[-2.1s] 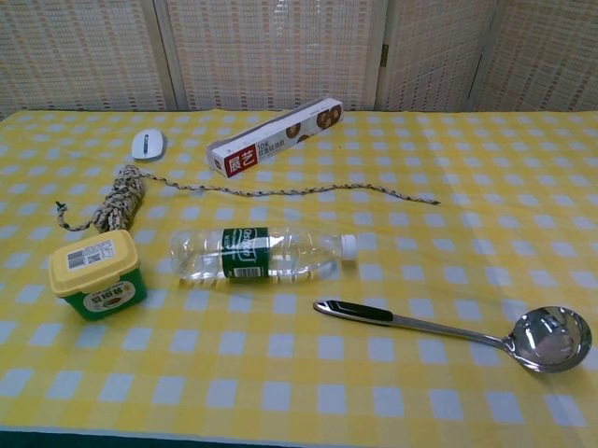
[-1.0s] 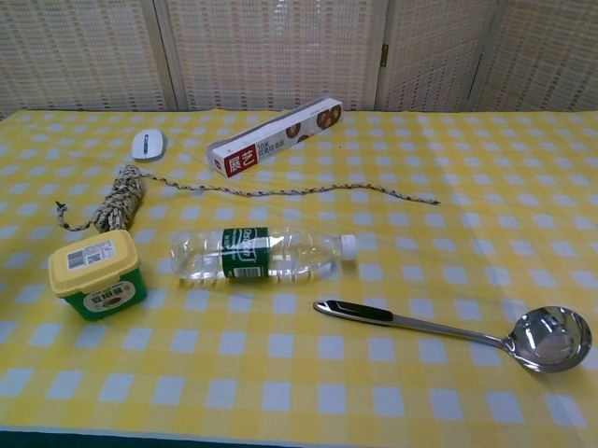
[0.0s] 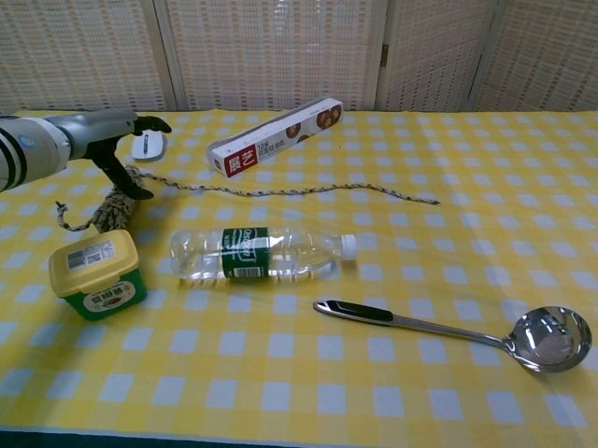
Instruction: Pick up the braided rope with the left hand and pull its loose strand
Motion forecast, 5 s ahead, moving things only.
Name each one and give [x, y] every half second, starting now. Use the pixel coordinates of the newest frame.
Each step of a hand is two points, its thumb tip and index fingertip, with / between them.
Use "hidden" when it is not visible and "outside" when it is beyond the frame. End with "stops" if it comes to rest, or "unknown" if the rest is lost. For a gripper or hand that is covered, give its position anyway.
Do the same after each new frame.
braided rope bundle: [125, 196] [123, 198] [122, 196] [123, 196] [128, 196] [136, 195] [139, 192] [151, 177] [177, 154] [229, 138] [261, 148]
left robot hand: [152, 196]/[171, 131] [116, 215]/[128, 157] [103, 215]/[115, 173] [98, 218]/[109, 187] [99, 221]/[106, 190] [108, 220]/[116, 190] [115, 213]/[122, 186] [126, 194]/[133, 168] [148, 169]/[157, 142] [190, 156]/[209, 120] [219, 170]/[243, 128]

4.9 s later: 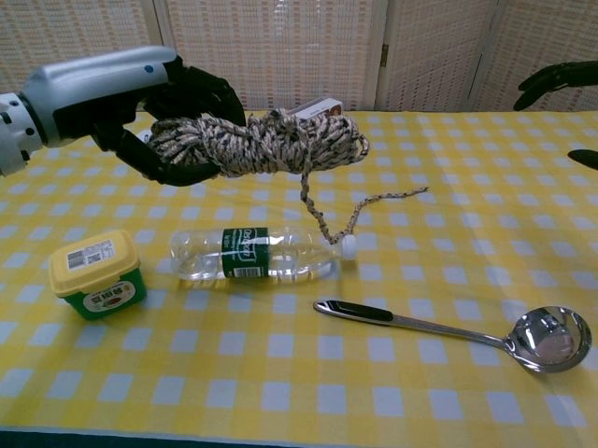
braided rope bundle: [263, 147] [255, 146] [245, 136] [237, 135] [237, 137] [235, 138] [232, 139] [230, 141] [228, 112] [250, 94] [286, 117]
left robot hand: [220, 169]/[245, 126] [215, 168]/[236, 128] [207, 157]/[225, 119] [203, 156]/[218, 119] [203, 157]/[218, 120] [200, 159]/[215, 121] [197, 161]/[213, 123] [195, 162]/[210, 126] [194, 137]/[206, 98] [214, 120]/[226, 79] [253, 141]/[265, 101]
right robot hand: [569, 154]/[515, 108] [462, 173]/[429, 149] [399, 189]/[379, 176] [365, 202]/[350, 192] [359, 207]/[349, 200] [357, 210]/[351, 205] [357, 210]/[354, 206] [357, 209]/[355, 205] [359, 190]/[357, 186] [348, 131]/[344, 127] [311, 47]/[305, 42]

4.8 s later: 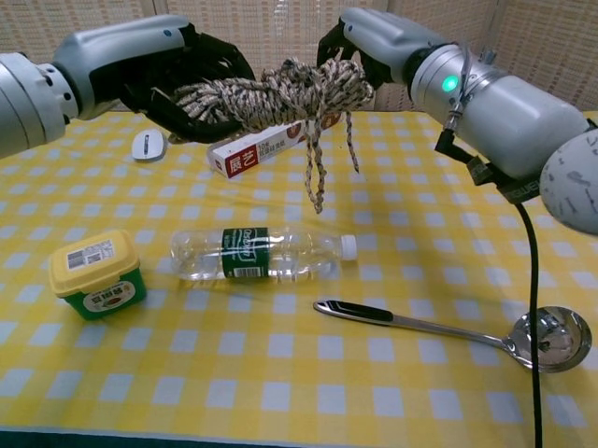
braided rope bundle: [278, 100] [298, 144] [268, 124] [224, 69] [205, 28] [222, 21] [266, 54] [273, 98] [246, 101] [222, 59] [204, 21]
left robot hand: [241, 124]/[255, 82] [272, 167]/[279, 130] [254, 148]/[244, 117] [214, 90]/[195, 69] [208, 30]/[188, 22] [231, 12]/[213, 9] [247, 67]/[244, 37] [238, 121]/[249, 80] [219, 121]/[223, 84] [204, 75]/[192, 36] [184, 32]/[162, 5]
right robot hand: [333, 75]/[324, 70] [278, 5]/[276, 0] outside [363, 47]/[355, 41] [351, 80]/[346, 74] [320, 79]/[318, 74] [301, 47]/[297, 42] [288, 22]/[285, 17] [278, 33]/[275, 27] [278, 53]/[258, 31] [314, 62]/[301, 30]

